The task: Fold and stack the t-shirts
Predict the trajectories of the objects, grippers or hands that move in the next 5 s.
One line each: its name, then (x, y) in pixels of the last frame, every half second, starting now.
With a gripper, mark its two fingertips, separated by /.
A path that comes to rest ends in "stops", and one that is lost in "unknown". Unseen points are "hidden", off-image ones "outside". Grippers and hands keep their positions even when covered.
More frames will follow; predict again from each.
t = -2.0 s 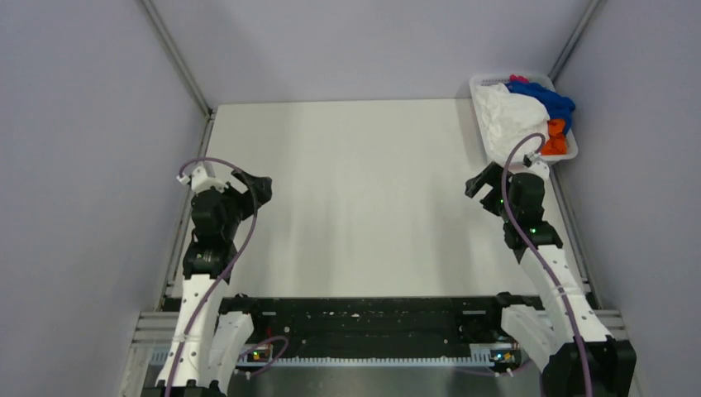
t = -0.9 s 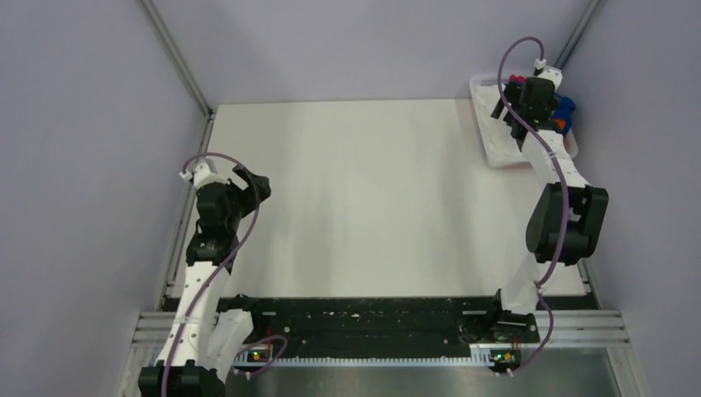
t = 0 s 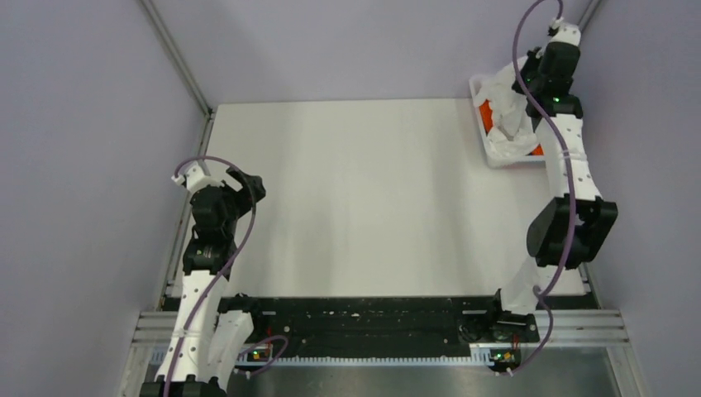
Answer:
white printed t-shirt: (512, 110) (424, 82) (379, 156) (386, 200) (386, 200) (386, 200) (382, 202) (365, 195) (360, 185) (364, 185) (358, 177)
robot's left gripper: (234, 196)/(258, 178) (237, 196)/(261, 178) (233, 199)/(257, 181) (264, 200)/(284, 183) (310, 205)/(327, 195) (323, 212)/(336, 205) (332, 209)/(332, 209) (307, 175)/(307, 175) (247, 137)/(247, 137) (224, 145)/(224, 145) (213, 163)/(213, 163)
robot's right gripper: (519, 75)/(520, 76) (424, 36)/(424, 36) (377, 94)/(378, 93) (441, 186)/(470, 196) (379, 187)/(400, 182) (375, 191)/(389, 186) (397, 190)/(397, 190) (442, 155)/(443, 155) (488, 123)/(488, 123) (492, 127)/(493, 127) (492, 134)/(492, 134)

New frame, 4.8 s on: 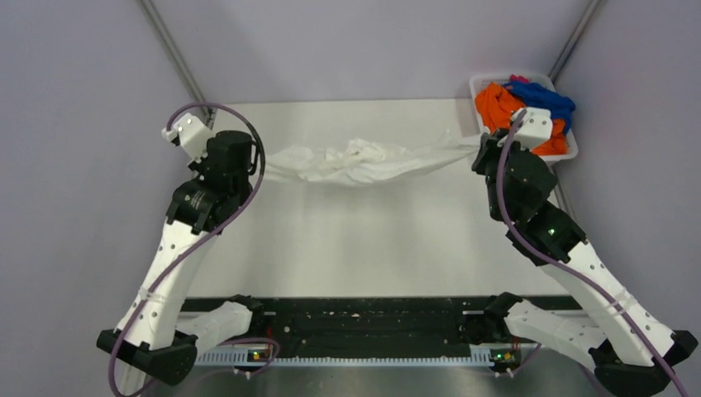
white printed t-shirt: (361, 161) (355, 195) (345, 126) (350, 138) (360, 177) (364, 186) (360, 190) (375, 192) (388, 191) stops
robot's left gripper: (225, 159)/(225, 159) (216, 158)/(216, 158) (232, 72)/(232, 72) (217, 109)/(217, 109) (255, 237)/(270, 224) (300, 166)/(325, 152) (322, 188)/(345, 176) (365, 233)/(390, 226) (376, 206)/(403, 202) (281, 237)/(308, 223) (273, 242)/(292, 226)
robot's right gripper: (488, 134)/(488, 134) (492, 134)/(493, 134) (479, 53)/(480, 53) (505, 67)/(505, 67) (474, 152)/(493, 155) (420, 184)/(452, 186) (405, 218)/(434, 222) (392, 146)/(418, 150) (403, 132)/(430, 132) (460, 165)/(488, 180) (466, 182)/(491, 200)

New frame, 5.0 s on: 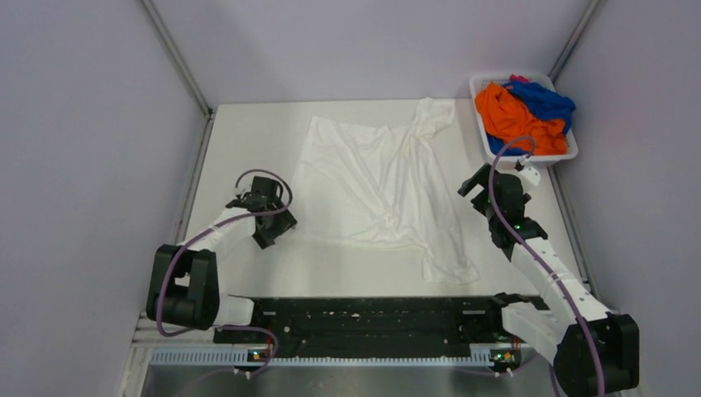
white printed t-shirt: (386, 190) (386, 190) (365, 197) (356, 201) (355, 202) (355, 200) (363, 167) (361, 147) (368, 184) (371, 223) (367, 236)
robot's left gripper: (274, 242)/(292, 228) (285, 231)/(285, 231) (259, 245)/(259, 245) (248, 251)/(248, 251) (250, 250)/(250, 250) (251, 245)/(251, 245) (245, 177)/(245, 177) (180, 103)/(180, 103) (133, 111)/(133, 111) (205, 108)/(205, 108) (261, 154)/(261, 154)
robot's right gripper: (466, 183)/(492, 202) (467, 189)/(492, 209) (459, 218)/(485, 237) (436, 271)/(460, 278) (431, 300)/(448, 303) (438, 289)/(439, 289) (458, 181)/(458, 181) (528, 78)/(529, 78) (613, 74)/(614, 74) (503, 59)/(504, 59) (438, 130)/(438, 130)

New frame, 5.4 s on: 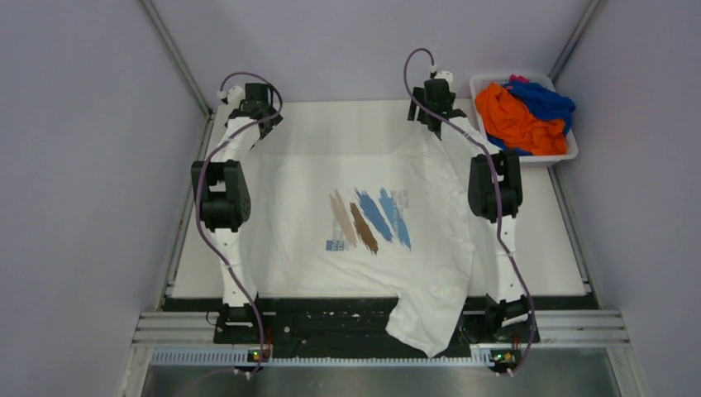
white printed t-shirt: (366, 234) (366, 234) (366, 231) (368, 225) (369, 220) stops
robot's left gripper: (251, 142)/(271, 124) (260, 170)/(282, 151) (271, 186)/(293, 169) (267, 191)/(289, 174) stops
robot's right gripper: (414, 114)/(436, 117) (411, 148)/(437, 155) (394, 151)/(418, 157) (379, 125)/(402, 128) (364, 113)/(387, 112) (387, 119)/(408, 116) (403, 133)/(416, 131) (405, 134)/(409, 133) (400, 127)/(400, 127) (374, 119)/(391, 117) (383, 120)/(407, 115)

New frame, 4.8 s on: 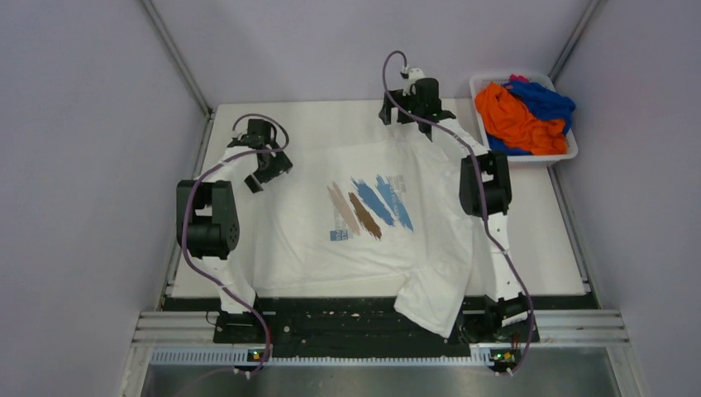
white printed t-shirt: (369, 218) (369, 218) (371, 217) (375, 216) (375, 216) (375, 215) (375, 211) (375, 206) stops
robot's left gripper: (263, 189)/(286, 173) (267, 187)/(289, 171) (269, 182)/(291, 166) (272, 178)/(294, 163) (271, 180)/(294, 164) (266, 180)/(290, 164) (267, 180)/(290, 164) (267, 180)/(290, 164) (261, 214)/(284, 193) (274, 224)/(297, 204) (280, 194)/(302, 177)
robot's right gripper: (378, 116)/(401, 112) (392, 131)/(416, 130) (415, 132)/(439, 138) (428, 136)/(451, 145) (402, 125)/(427, 128) (393, 129)/(417, 132) (381, 116)/(403, 119) (380, 99)/(403, 100) (422, 137)/(450, 144) (417, 194)/(443, 201) (417, 184)/(442, 193)

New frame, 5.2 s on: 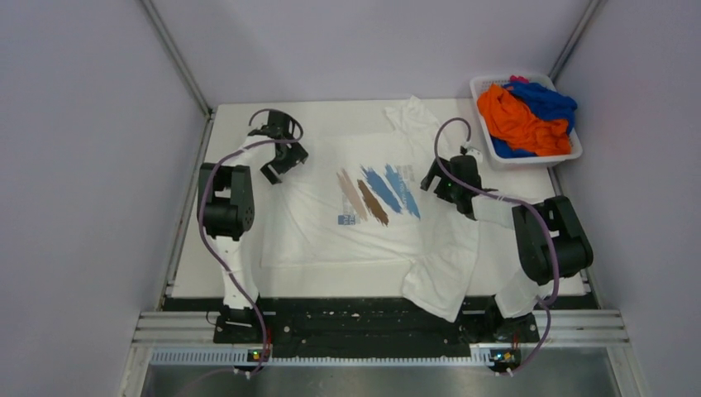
robot's left gripper: (280, 181)/(301, 164) (280, 166)/(301, 150) (252, 211)/(275, 189) (250, 263)/(269, 240) (256, 255)/(268, 236) (264, 240)/(264, 240) (263, 245)/(263, 245) (262, 245)/(262, 245) (261, 244)/(261, 244) (254, 250)/(254, 250) (265, 236)/(265, 236)
robot's right gripper: (424, 182)/(450, 193) (427, 178)/(452, 189) (454, 182)/(478, 197) (455, 187)/(479, 202) (453, 190)/(477, 205) (444, 198)/(470, 213) (405, 272)/(427, 268) (412, 303)/(433, 295) (435, 298)/(435, 298) (426, 312)/(426, 312) (420, 248)/(421, 248)

